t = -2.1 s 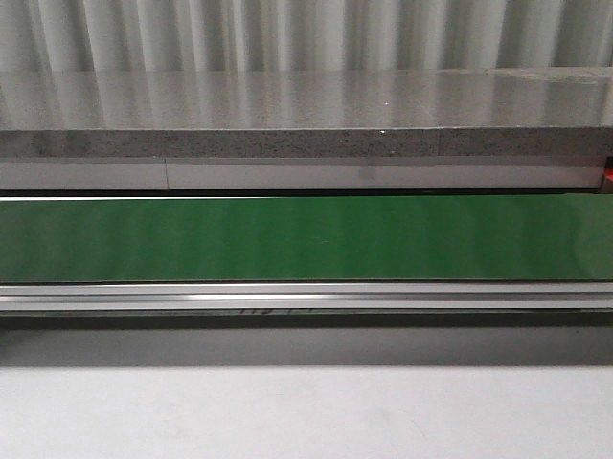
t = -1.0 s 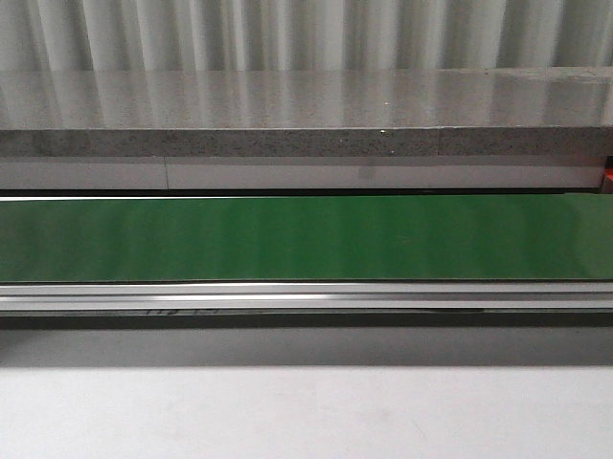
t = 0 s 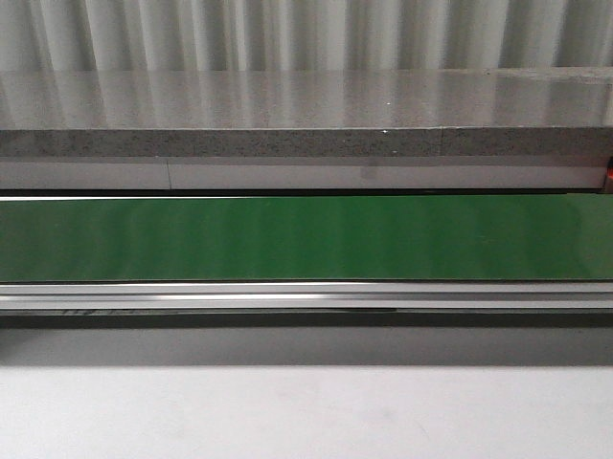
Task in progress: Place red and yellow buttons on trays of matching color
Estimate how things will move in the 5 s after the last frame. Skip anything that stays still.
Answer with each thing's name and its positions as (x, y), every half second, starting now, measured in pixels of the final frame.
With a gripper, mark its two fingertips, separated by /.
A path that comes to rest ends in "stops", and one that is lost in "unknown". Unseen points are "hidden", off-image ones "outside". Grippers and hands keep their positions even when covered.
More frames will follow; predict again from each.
red push button: hidden hidden hidden hidden hidden hidden (4, 214) (21, 200) (59, 199) (102, 198) (141, 198)

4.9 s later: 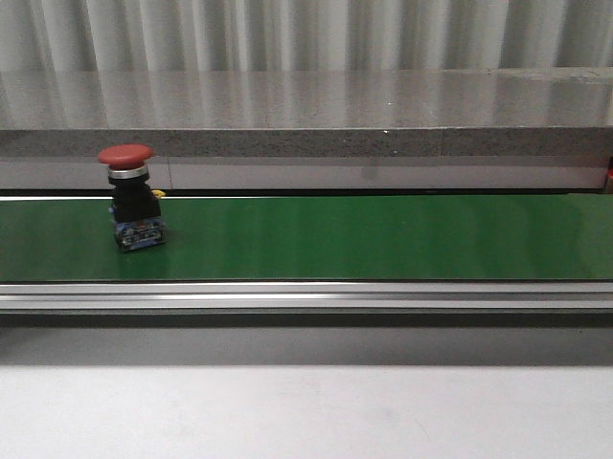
red push button: (133, 198) (172, 198) (213, 197) (252, 197) (290, 197) (328, 197) (369, 196) (412, 196) hidden hidden hidden
yellow push button: hidden hidden hidden (4, 216) (10, 199) (37, 198) (77, 197) (118, 197) (156, 197) (194, 196) (233, 196)
robot's right gripper: outside outside outside outside outside outside (469, 78)/(548, 85) (395, 169)/(456, 167) (398, 185)/(428, 181) (554, 84)/(589, 88) outside

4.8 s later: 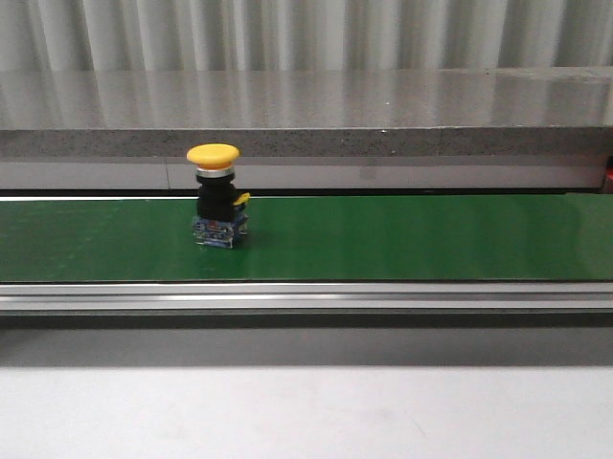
yellow push button: (217, 196) (257, 196) (297, 195) (336, 195) (374, 194) (413, 194) (455, 194) (496, 193) hidden hidden hidden
robot's right gripper: outside outside outside outside outside outside outside (576, 35)/outside (513, 144)/(596, 153) (549, 203)/(591, 204) outside

